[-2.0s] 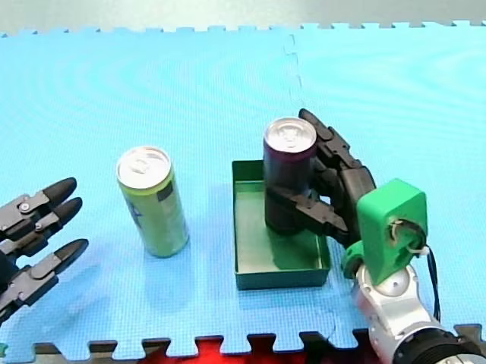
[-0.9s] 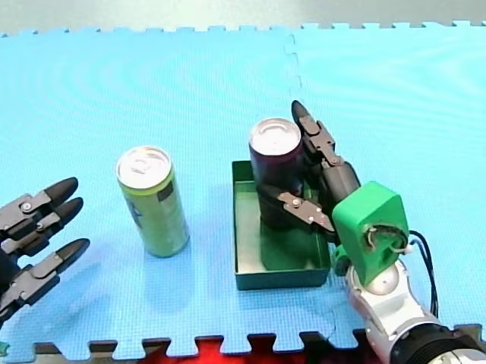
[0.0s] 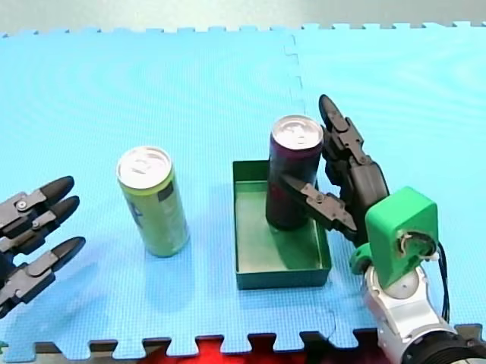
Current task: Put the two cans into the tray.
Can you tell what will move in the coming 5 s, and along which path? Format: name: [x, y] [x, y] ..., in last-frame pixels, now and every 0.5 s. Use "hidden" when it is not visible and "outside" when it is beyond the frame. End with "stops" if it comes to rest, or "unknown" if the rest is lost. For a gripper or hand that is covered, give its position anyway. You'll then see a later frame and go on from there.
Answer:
robot's left hand: [78, 227] [78, 225] [80, 225] [82, 224] [83, 223] [84, 225] [83, 225] [109, 222] [124, 218] [121, 230] [116, 243]
robot's right hand: [299, 154] [300, 156] [308, 164] [318, 198] [326, 214] [385, 180] [394, 174] [410, 178] [412, 178] [415, 178] [419, 178]

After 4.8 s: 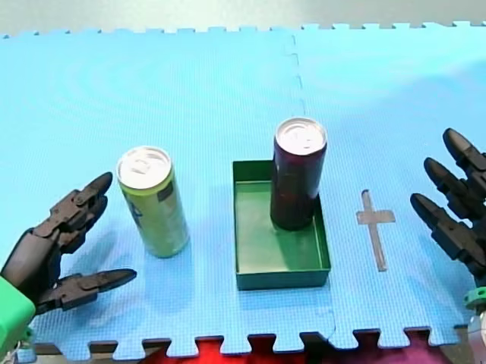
robot's left hand: [118, 241] [113, 242] [114, 235] [127, 222] [143, 220] [144, 224] [139, 233] [144, 227] [144, 218] [148, 207] [156, 203]
robot's right hand: [417, 178] [420, 178] [418, 181] [418, 185] [419, 186] [421, 186] [421, 186] [420, 189] stops

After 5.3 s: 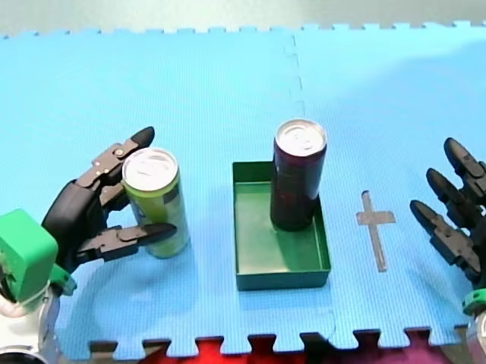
light green can: [157, 201] [163, 200] [165, 199] [165, 192] [159, 184] [156, 190] [157, 184] [171, 168] [187, 164] [208, 161] [230, 160]
robot's left hand: [162, 197] [169, 198] [172, 200] [176, 196] [176, 185] [173, 191] [177, 176] [192, 169] [207, 170] [230, 168] [255, 165]
robot's right hand: [417, 188] [417, 188] [421, 189] [422, 189] [424, 188] [426, 188] [424, 189] [419, 192] [416, 195] [415, 195] [412, 197]

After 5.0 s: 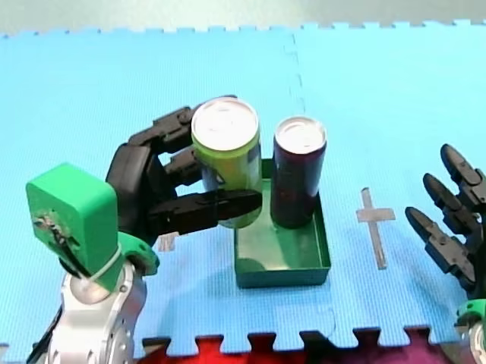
light green can: [230, 160] [249, 170] [270, 177] [266, 187] [264, 191] [262, 194] [262, 198] [263, 202] [262, 213] stops
robot's left hand: [255, 165] [277, 172] [294, 183] [291, 189] [290, 193] [286, 198] [282, 200] [283, 208] [280, 221] stops
robot's right hand: [412, 197] [409, 198] [415, 191] [417, 190] [420, 192] stops

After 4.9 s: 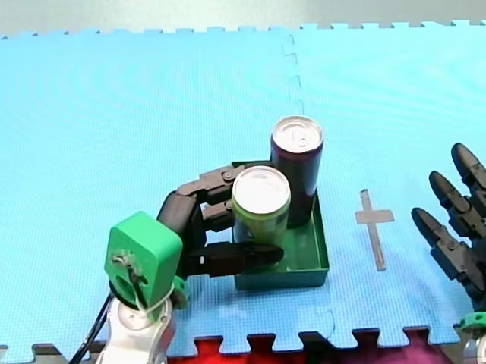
robot's left hand: [279, 221] [278, 222] [277, 224] [271, 225] [264, 223] [237, 225] [222, 227] [174, 208] [133, 183] [169, 179] [185, 179]
robot's right hand: [421, 194] [421, 193] [421, 193] [423, 194] [423, 195] [424, 196] [424, 197] [424, 196] [425, 195] [385, 198] [378, 198]

